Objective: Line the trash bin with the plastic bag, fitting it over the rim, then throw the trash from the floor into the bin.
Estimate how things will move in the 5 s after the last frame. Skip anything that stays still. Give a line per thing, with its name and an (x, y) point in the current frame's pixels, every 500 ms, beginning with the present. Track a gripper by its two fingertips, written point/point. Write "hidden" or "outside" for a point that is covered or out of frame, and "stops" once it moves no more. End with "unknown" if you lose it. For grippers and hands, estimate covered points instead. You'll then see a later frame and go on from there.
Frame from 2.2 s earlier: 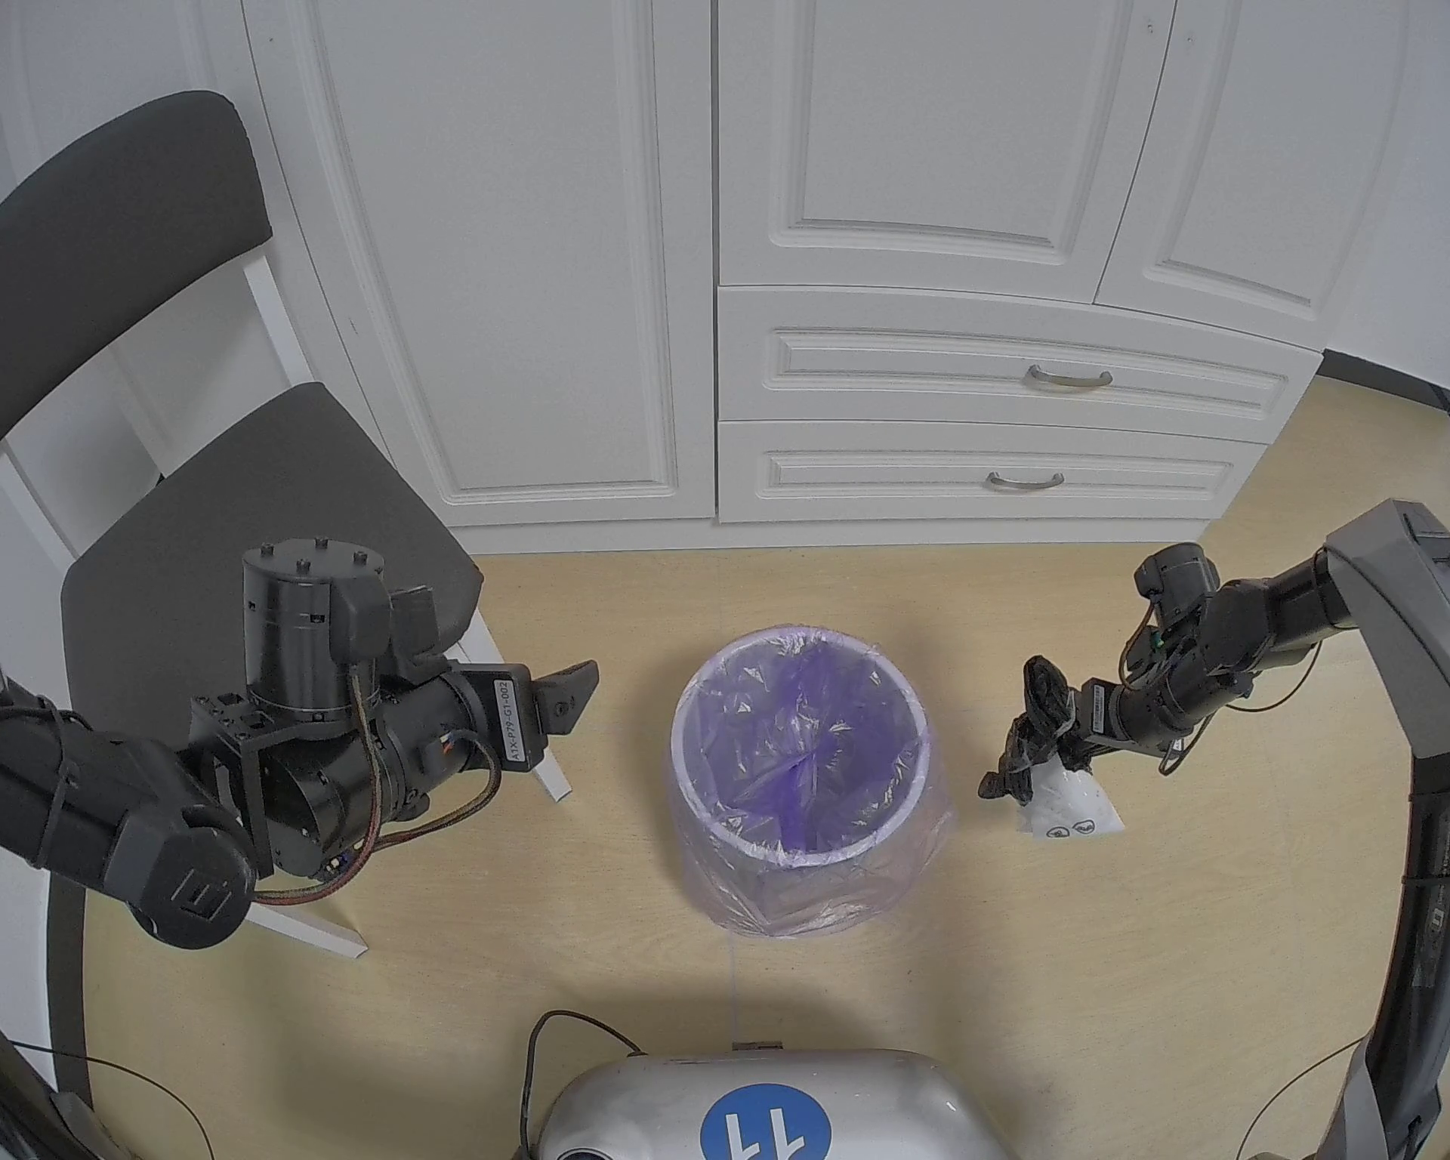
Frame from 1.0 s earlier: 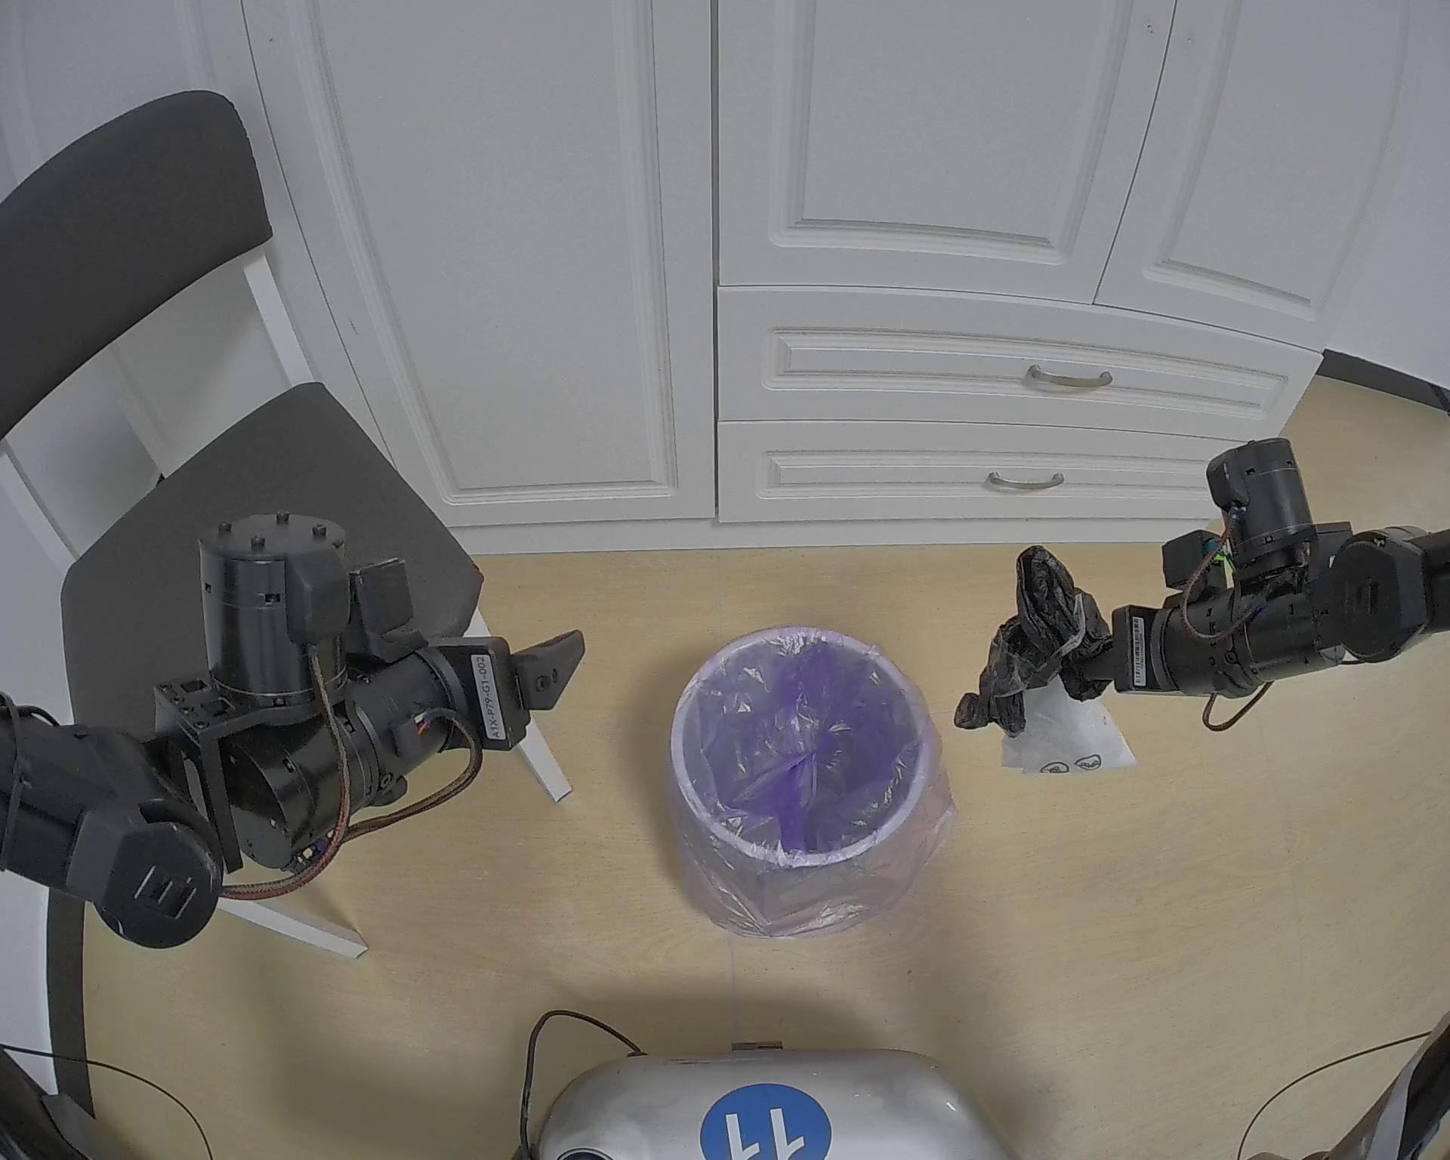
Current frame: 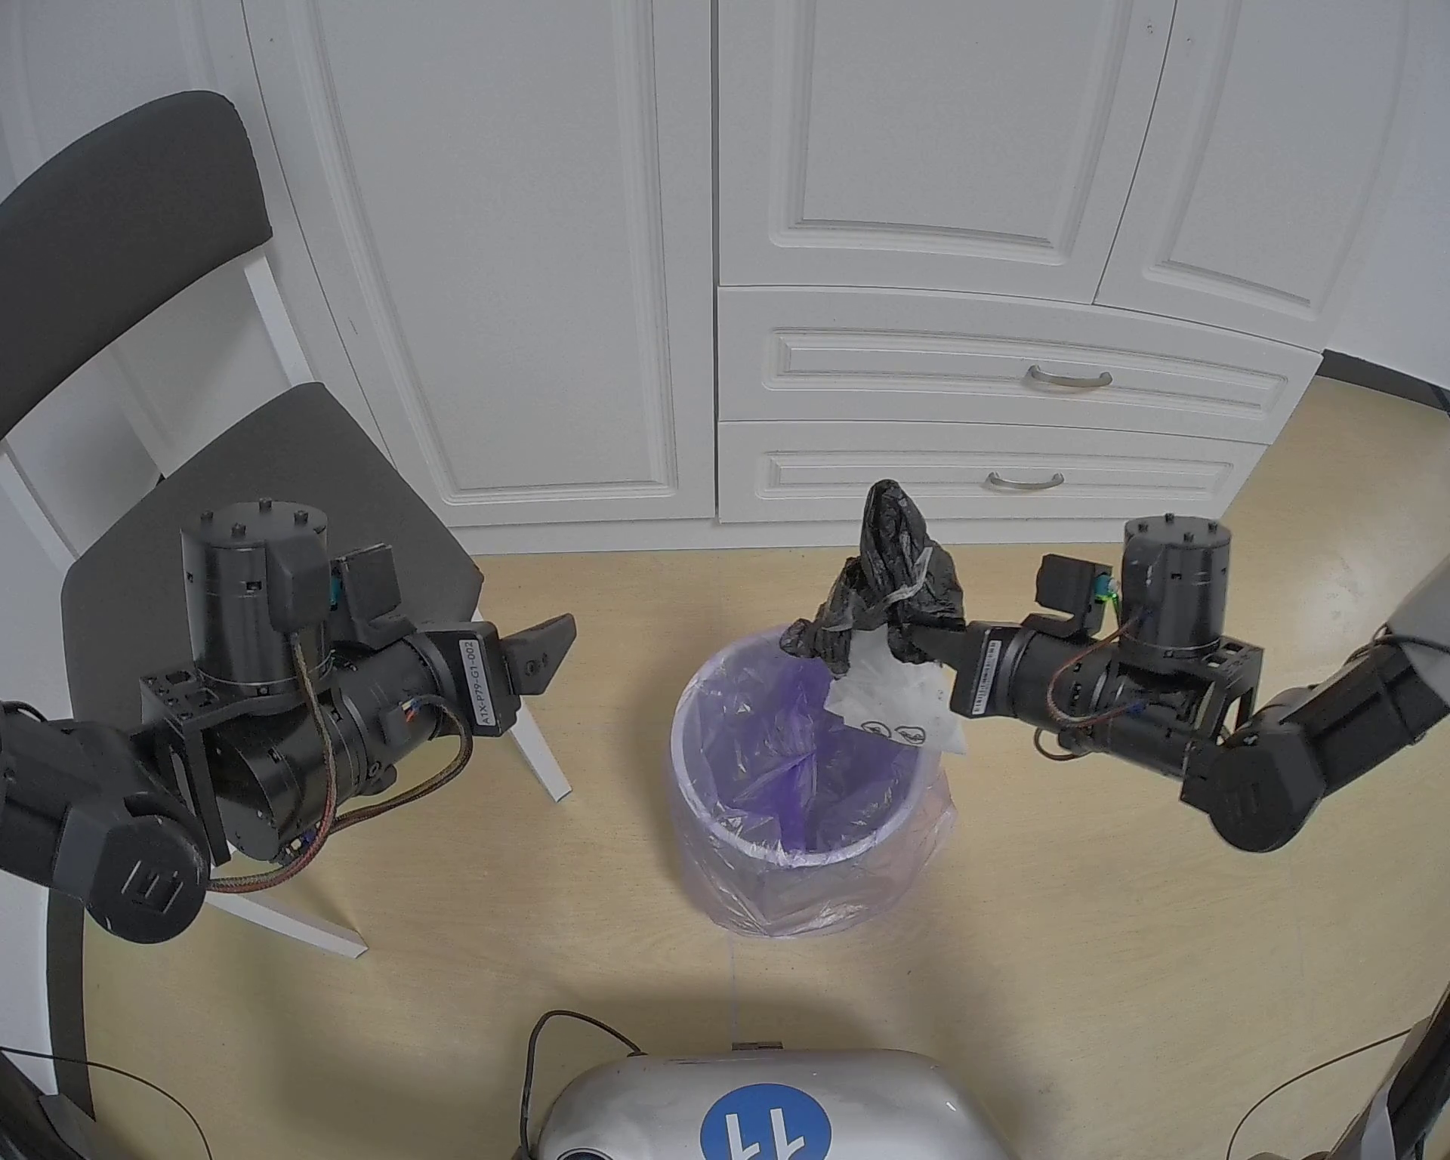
crumpled black and white plastic trash: (884, 625) (825, 686) (803, 728) (790, 754) (790, 740) (789, 710) (787, 715) (789, 737) stops
robot's left gripper: (435, 636)/(567, 631) (433, 635)/(565, 632) (436, 645)/(568, 643) (436, 645)/(568, 643) (436, 642)/(568, 640) (439, 645)/(571, 643) (441, 653)/(572, 652) (444, 658)/(575, 658) (453, 669)/(584, 671) (461, 677)/(591, 681) (462, 681)/(591, 686)
robot's right gripper: (919, 635)/(924, 635) (842, 694)/(846, 694) (826, 745)/(830, 745) (826, 792)/(829, 792) (820, 760)/(824, 761) (805, 707)/(809, 708) (806, 736)/(810, 737) (807, 755)/(811, 756) (794, 742)/(798, 743) stops

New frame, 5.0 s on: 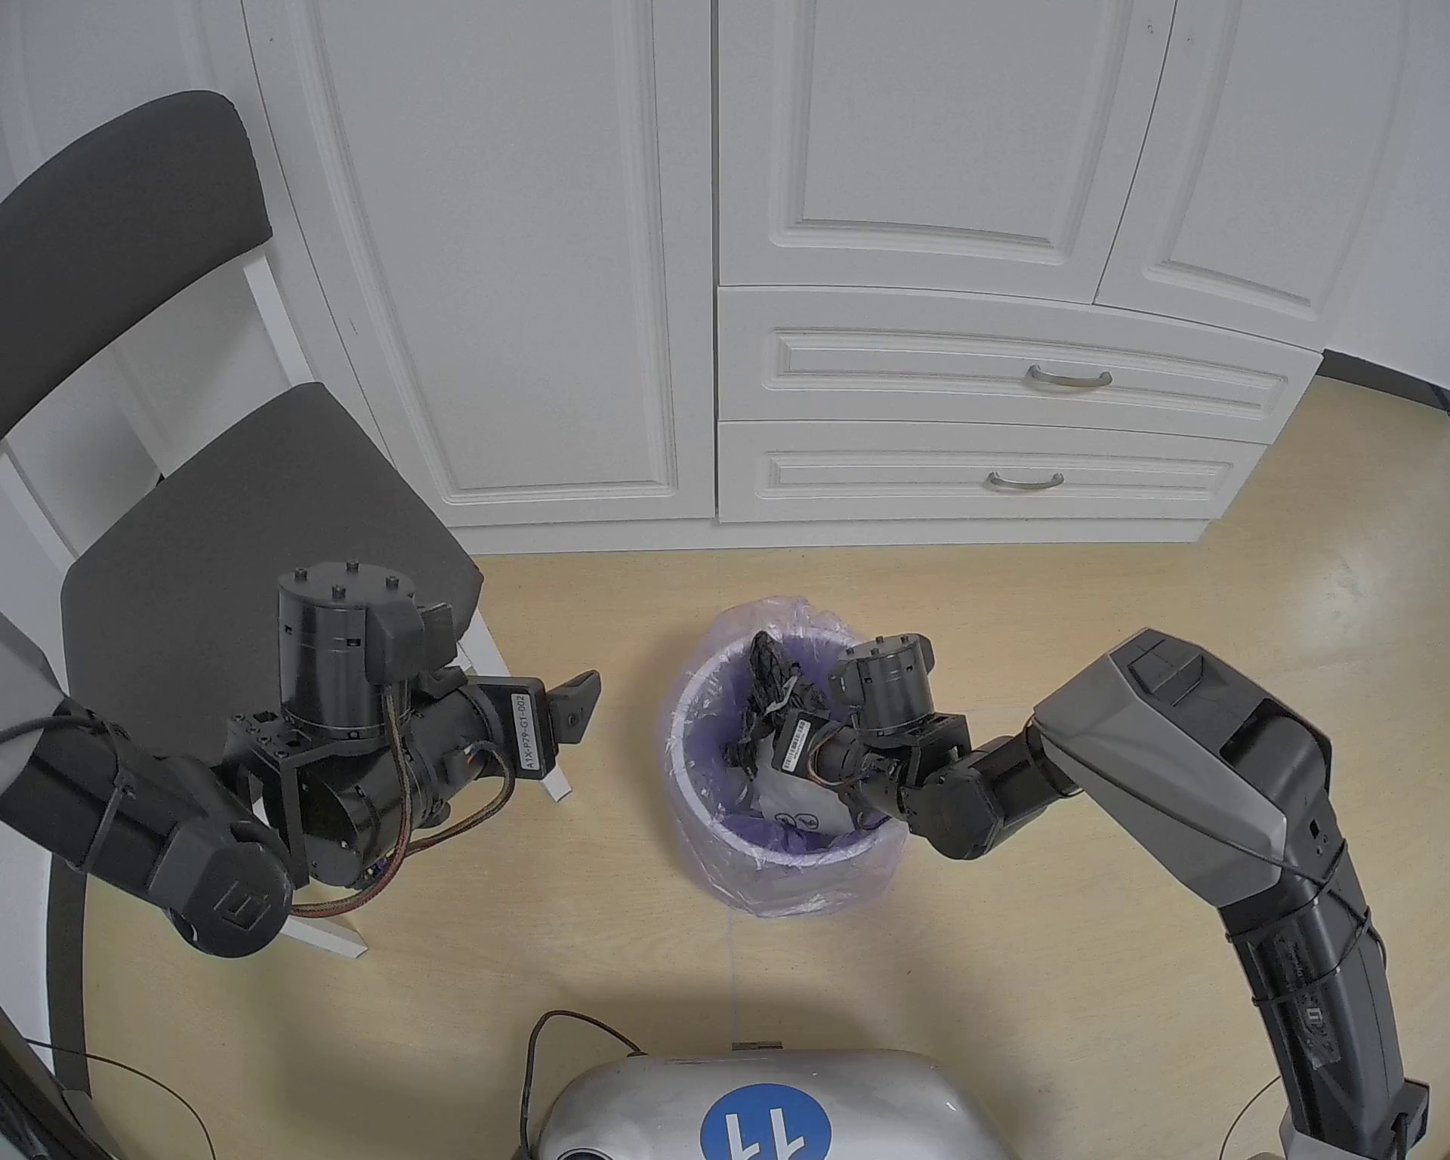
robot's left gripper: (462, 681)/(591, 686) (459, 679)/(589, 683) (458, 679)/(587, 683) (439, 682)/(568, 690) (403, 648)/(532, 658) (353, 600)/(488, 621) (271, 577)/(410, 599) (129, 565)/(265, 580) (8, 580)/(127, 585) outside/(37, 613) outside
robot's right gripper: (792, 740)/(797, 742) (773, 710)/(816, 724) (758, 690)/(846, 719) (833, 691)/(929, 694) (977, 675)/(1071, 651) (1061, 682)/(1155, 656) (1121, 704)/(1213, 684) (1195, 658)/(1286, 639) (1320, 682)/(1398, 662) outside outside

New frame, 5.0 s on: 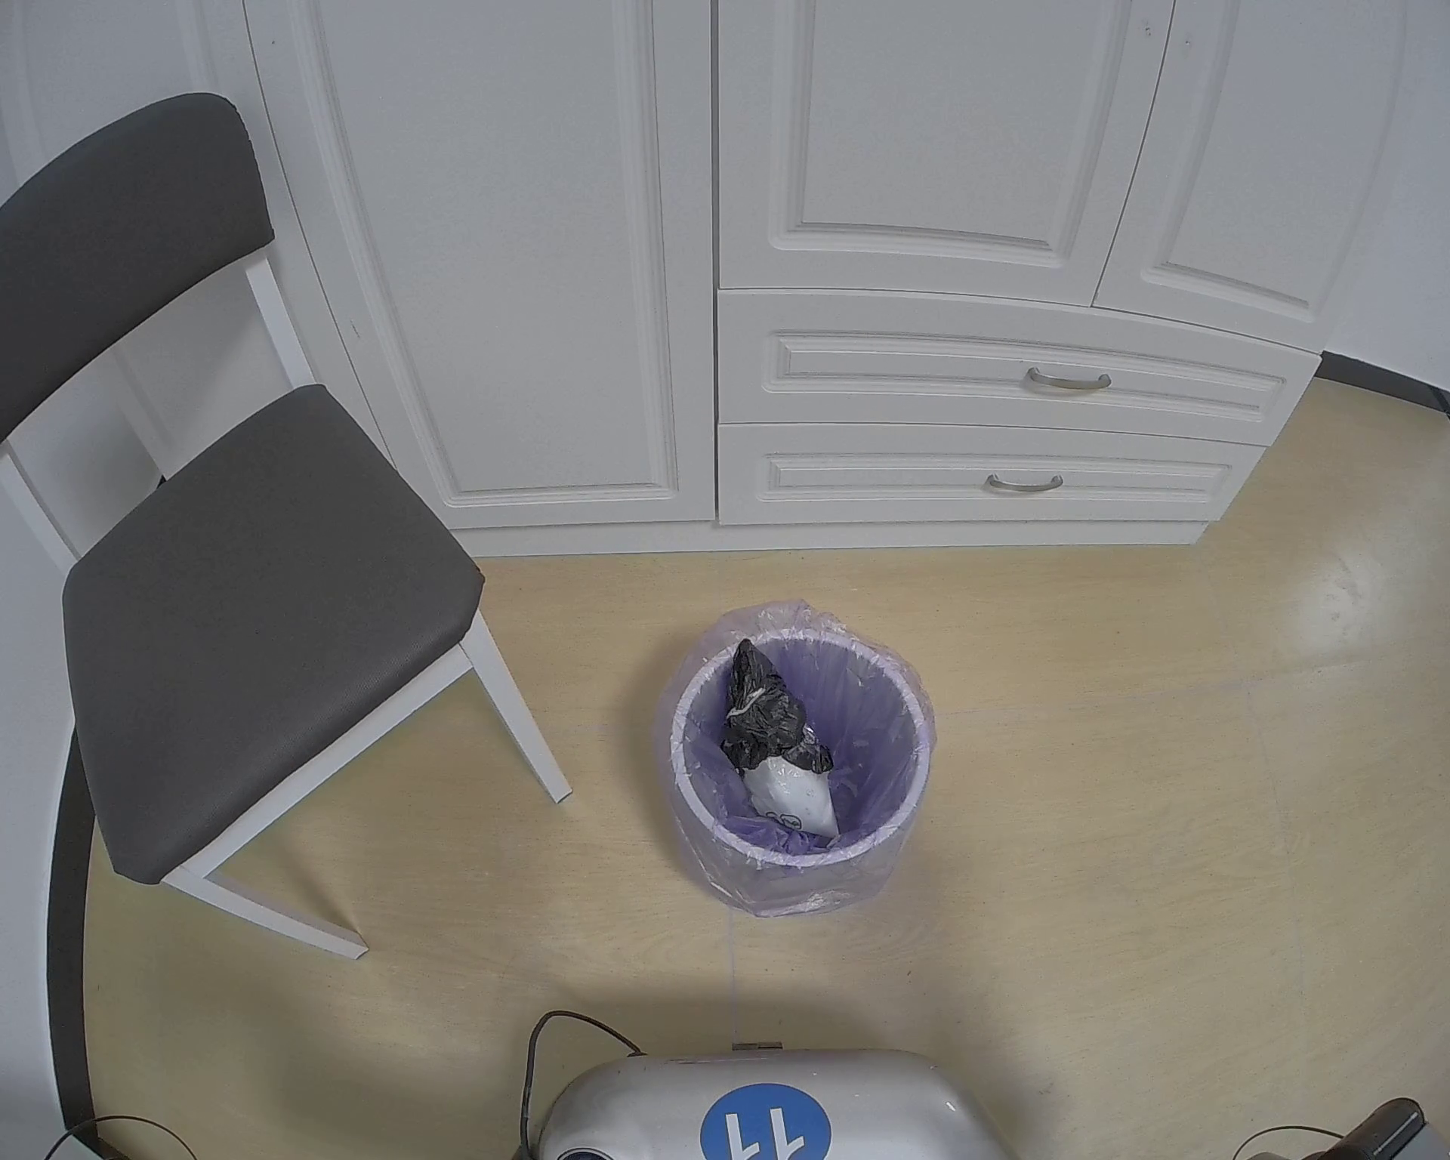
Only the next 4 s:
robot's left gripper: outside outside outside outside outside (27, 948)/(122, 989) (66, 976)/(171, 1031) stops
robot's right gripper: outside outside outside (1440, 911)/outside outside outside (1409, 929)/outside (1352, 984)/(1434, 925) (1355, 981)/(1431, 933)

